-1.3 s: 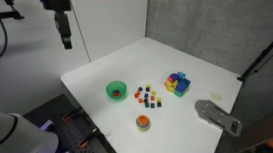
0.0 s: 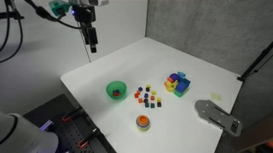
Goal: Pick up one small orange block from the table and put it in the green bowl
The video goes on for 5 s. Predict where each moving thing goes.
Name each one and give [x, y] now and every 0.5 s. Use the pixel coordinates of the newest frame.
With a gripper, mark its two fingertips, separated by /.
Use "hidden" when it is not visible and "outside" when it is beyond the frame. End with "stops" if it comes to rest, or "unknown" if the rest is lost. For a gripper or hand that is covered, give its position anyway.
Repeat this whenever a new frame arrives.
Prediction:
gripper: [93, 53]/[88, 45] [111, 61]/[105, 53] [121, 72]/[116, 63] [126, 80]/[122, 72] [127, 82]/[123, 74] [131, 87]/[128, 79] [133, 92]/[131, 84] [135, 95]/[133, 86] [137, 95]/[136, 88] [138, 95]/[137, 87] [139, 94]/[137, 86]

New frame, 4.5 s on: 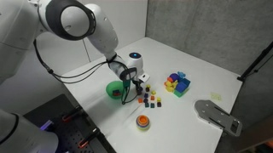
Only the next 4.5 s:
small orange block: [138, 93] [138, 93] [137, 92] [138, 90] [136, 85] [128, 83] [123, 87] [121, 91] stops
gripper: [139, 95]/[137, 87] [138, 94]/[137, 86] [137, 94]/[136, 87] [138, 89]/[137, 87] [137, 85]/[137, 82] [130, 83]/[129, 80] [119, 85]/[117, 80] [117, 81]/[113, 72] [119, 71]/[113, 62] [117, 67]/[108, 59]

